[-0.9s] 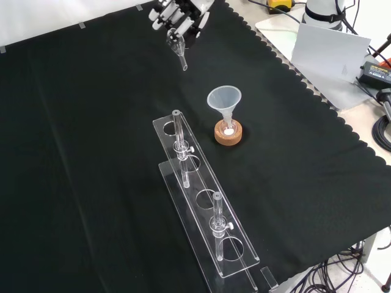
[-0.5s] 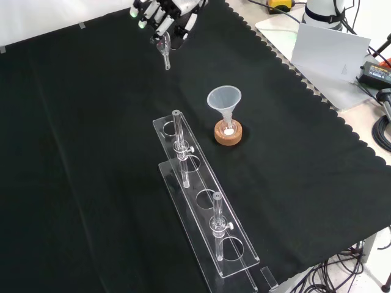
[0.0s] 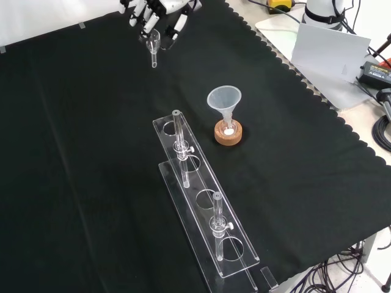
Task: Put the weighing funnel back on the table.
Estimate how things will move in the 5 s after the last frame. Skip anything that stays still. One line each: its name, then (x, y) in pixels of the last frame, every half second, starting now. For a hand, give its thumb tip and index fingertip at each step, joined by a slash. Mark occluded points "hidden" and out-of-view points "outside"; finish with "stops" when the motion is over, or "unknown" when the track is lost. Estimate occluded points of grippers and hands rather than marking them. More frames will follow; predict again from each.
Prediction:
glass weighing funnel: (153, 45) (141, 42) (138, 43) (140, 51) (141, 61) (142, 71) (142, 73) (148, 81) (155, 93) (157, 97) (158, 97)
robot hand: (164, 48)/(142, 40) (152, 47)/(130, 36) (149, 48)/(127, 37) (151, 56)/(129, 44) (151, 65)/(131, 55) (152, 74)/(132, 66) (153, 77)/(133, 68) (159, 85)/(138, 77) (165, 96)/(145, 89) (168, 99)/(145, 93) (171, 95)/(135, 89)

